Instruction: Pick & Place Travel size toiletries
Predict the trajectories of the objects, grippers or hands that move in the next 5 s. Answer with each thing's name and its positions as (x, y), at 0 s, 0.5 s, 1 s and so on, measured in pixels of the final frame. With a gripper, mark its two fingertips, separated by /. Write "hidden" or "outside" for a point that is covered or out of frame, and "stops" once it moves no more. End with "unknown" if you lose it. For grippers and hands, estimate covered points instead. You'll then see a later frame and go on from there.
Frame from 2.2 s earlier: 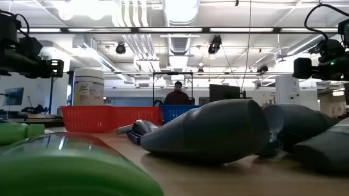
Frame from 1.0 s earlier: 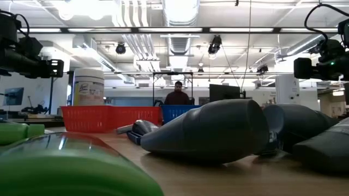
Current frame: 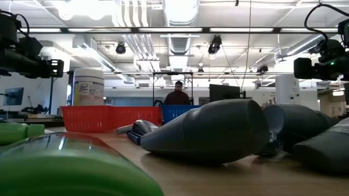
robot's right gripper: (297, 77)/(308, 77) (296, 76)/(310, 77) (294, 76)/(311, 77) (293, 76)/(312, 77) (294, 76)/(311, 77) (296, 76)/(310, 77) (297, 77)/(308, 77) (297, 77)/(309, 77) (295, 76)/(310, 77) (273, 59)/(276, 78) (271, 32)/(267, 56)

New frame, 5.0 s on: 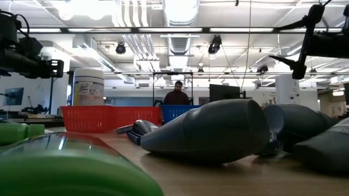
robot's left gripper: (50, 75)/(53, 75) (49, 75)/(52, 75) (52, 75)/(55, 75) (52, 75)/(55, 74) (52, 75)/(55, 74) (52, 75)/(55, 74) (52, 76)/(55, 74) (55, 76)/(58, 74) (82, 61)/(83, 60) (105, 58)/(105, 57) (114, 88)/(118, 85)
robot's right gripper: (271, 32)/(267, 56) (266, 60)/(280, 84) (294, 99)/(318, 105) (301, 123)/(321, 126) (315, 135)/(326, 135) (288, 102)/(289, 102) (230, 97)/(231, 98) (222, 107)/(230, 110) (212, 78)/(228, 86) (222, 83)/(240, 92) (227, 76)/(240, 85)

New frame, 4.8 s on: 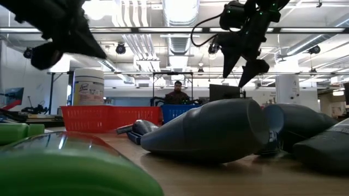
blue disposable razor: (131, 134) (131, 134) (135, 134) (137, 131) (131, 130) (121, 131) (116, 132) stops
small silver bottle: (147, 130) (147, 130) (164, 129) (172, 129) stops
robot's left gripper: (107, 58)/(107, 57) (113, 122)/(129, 115) (127, 143)/(141, 137) (134, 143)/(135, 143) (142, 65)/(142, 65) (131, 102)/(135, 100) (110, 114)/(132, 107) (126, 111)/(145, 104) (112, 121)/(131, 118) (107, 132)/(125, 131) (108, 136)/(118, 136)
robot's right gripper: (225, 78)/(239, 88) (230, 71)/(241, 79) (229, 66)/(240, 74) (230, 69)/(241, 77) (225, 52)/(232, 71) (222, 54)/(229, 78) (222, 57)/(230, 80) (222, 58)/(230, 81) stops

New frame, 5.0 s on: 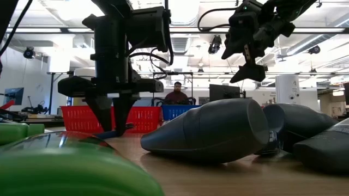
blue disposable razor: (114, 132) (113, 132) (125, 102) (148, 54) (167, 12) (168, 4) (171, 7) (181, 27) (191, 47) (214, 74) (229, 91)
robot's left gripper: (108, 136)/(118, 136) (112, 136)/(115, 136) (125, 112)/(127, 112) (161, 25)/(162, 23) (168, 14)/(169, 13) (170, 5)/(170, 4) (170, 4)/(171, 2) (168, 6)/(171, 2) (143, 35)/(157, 24) (129, 50)/(141, 45) (126, 63)/(135, 56)
robot's right gripper: (222, 60)/(230, 83) (223, 61)/(231, 83) (223, 58)/(230, 81) (214, 12)/(211, 43) outside/(180, 15) outside/(162, 10) outside/(164, 11) (165, 12)/(165, 13) (184, 52)/(184, 53) (231, 88)/(233, 89) (233, 107)/(236, 109)

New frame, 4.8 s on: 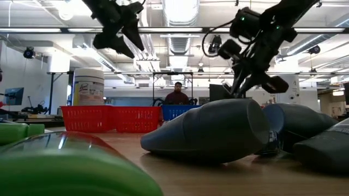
dark travel-size tube: (25, 132) (25, 132) (25, 132) (25, 132) (25, 132) (31, 123) (37, 114) (86, 82) (139, 64) (168, 65) (168, 65)
robot's left gripper: (133, 57)/(142, 50) (120, 68)/(128, 60) (116, 68)/(123, 60) (45, 84)/(45, 77) (16, 106)/(1, 100) (7, 138)/outside (6, 137)/outside (88, 72)/(87, 69) (133, 74)/(134, 73) (159, 74)/(160, 73) (159, 73)/(161, 72)
robot's right gripper: (232, 97)/(234, 98) (233, 108)/(235, 110) (229, 101)/(238, 107) (223, 73)/(235, 87) (222, 69)/(235, 88) (222, 69)/(235, 88) (222, 66)/(235, 87) (201, 42)/(211, 70) (185, 36)/(192, 65) (176, 37)/(184, 66) (170, 47)/(175, 66)

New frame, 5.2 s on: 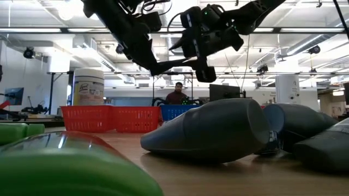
small silver bottle: (174, 130) (174, 130) (174, 130) (174, 130) (174, 130) (174, 130) (174, 130) (174, 130) (174, 130) (174, 130) (172, 116)
dark travel-size tube: (168, 65) (169, 66) (178, 75) (190, 90) (194, 98) hidden hidden hidden hidden hidden hidden
robot's left gripper: (158, 74)/(160, 73) (159, 74)/(160, 73) (154, 78)/(156, 75) (137, 69)/(138, 62) (126, 47)/(129, 40) (115, 59)/(117, 53) (102, 71)/(102, 63) (105, 76)/(108, 68) (87, 46)/(83, 36) (74, 38)/(67, 27) (64, 48)/(56, 39)
robot's right gripper: (169, 50)/(173, 64) (172, 59)/(174, 65) (183, 71)/(183, 72) (204, 84)/(204, 85) (205, 94)/(205, 94) (185, 86)/(189, 93) (200, 67)/(207, 76) (220, 68)/(234, 83) (184, 86)/(211, 99) (160, 119)/(192, 125) (161, 132)/(182, 136)

